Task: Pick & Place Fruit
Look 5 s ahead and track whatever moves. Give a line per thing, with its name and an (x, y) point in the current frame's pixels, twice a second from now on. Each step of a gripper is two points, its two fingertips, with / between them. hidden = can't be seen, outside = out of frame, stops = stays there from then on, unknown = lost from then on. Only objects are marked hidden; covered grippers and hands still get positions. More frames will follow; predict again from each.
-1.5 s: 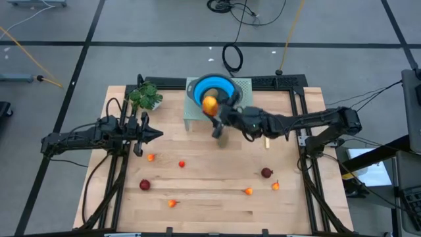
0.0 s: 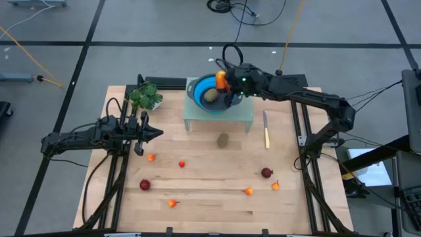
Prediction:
red-orange mango: (222, 82) (220, 82) (219, 83) (219, 85) (219, 87) (220, 90) (220, 92) stops
robot's right gripper: (218, 89)/(224, 81) (214, 92)/(220, 84) (214, 92)/(220, 85) (214, 92)/(220, 85) (216, 95)/(223, 88) (216, 96)/(223, 87) (212, 92)/(220, 83) (212, 89)/(219, 78) (216, 87)/(221, 79) (214, 99)/(216, 96) (211, 120)/(211, 120)

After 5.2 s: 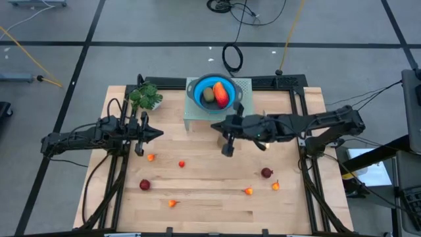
robot's left gripper: (164, 133)/(164, 133) (164, 133)/(164, 133) (163, 128)/(163, 128) (163, 125)/(163, 125) (166, 122)/(166, 123) (173, 122)/(173, 122) (173, 127)/(173, 127) (171, 142)/(171, 142) (164, 156)/(164, 157) (158, 158)/(159, 158) (157, 155)/(159, 157)
robot's right gripper: (212, 125)/(212, 125) (217, 136)/(217, 136) (239, 133)/(239, 132) (258, 132)/(258, 132) (268, 135)/(268, 135) (273, 137)/(273, 137) (271, 143)/(271, 143) (266, 148)/(266, 148) stops

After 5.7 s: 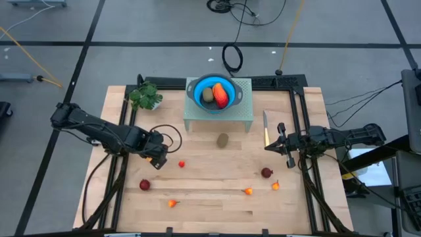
small orange pear: (151, 157) hidden hidden hidden hidden hidden hidden hidden (197, 153) (200, 151) (201, 146)
robot's left gripper: (148, 150)/(157, 158) (144, 152)/(152, 160) (143, 154)/(151, 162) (145, 155)/(153, 163) (146, 154)/(152, 160) (148, 155)/(151, 159) (151, 157)/(154, 160) (179, 155)/(181, 159) (199, 153)/(200, 157) (203, 150)/(203, 155) (203, 145)/(204, 149)

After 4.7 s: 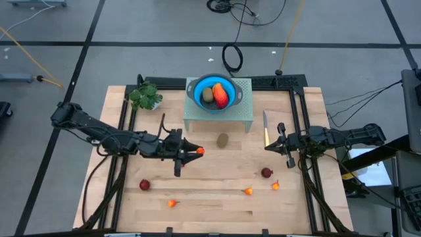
small orange pear: (200, 151) (201, 143) (203, 137) (203, 139) (199, 143) hidden hidden (174, 119) (177, 113) (184, 104) (191, 96)
robot's left gripper: (203, 149)/(203, 155) (204, 142)/(204, 145) (204, 138)/(205, 138) (204, 140)/(205, 139) (200, 145)/(202, 144) (193, 146)/(196, 146) (174, 133)/(178, 135) (173, 122)/(177, 124) (178, 112)/(181, 115) (186, 101)/(189, 105) (192, 93)/(195, 97)

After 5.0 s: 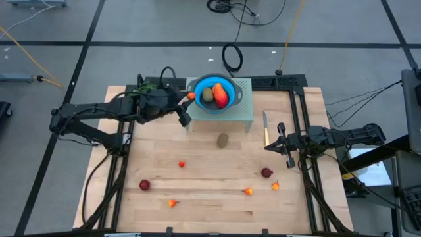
small orange pear: (191, 96) (199, 95) (208, 95) (215, 95) (215, 98) (214, 99) (214, 102) stops
robot's left gripper: (192, 93)/(195, 97) (196, 90)/(199, 95) (207, 87)/(209, 92) (214, 94)/(216, 99) (212, 97)/(214, 102) (212, 98)/(213, 103) (211, 96)/(214, 104) (206, 91)/(210, 101) (191, 114)/(195, 122) (188, 130)/(194, 139) (175, 147)/(182, 153)

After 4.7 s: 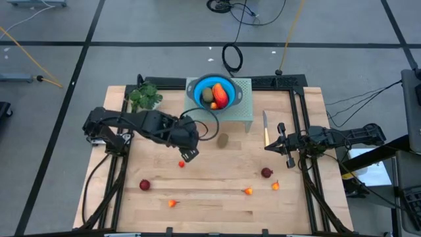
robot's left gripper: (185, 134)/(191, 142) (166, 155)/(174, 161) (152, 171)/(160, 176) (138, 176)/(148, 177) (135, 179)/(145, 177) (137, 181)/(147, 180) (134, 183)/(148, 181) (137, 185)/(150, 182) (140, 186)/(150, 184) (142, 185)/(150, 183) (160, 171)/(166, 171)

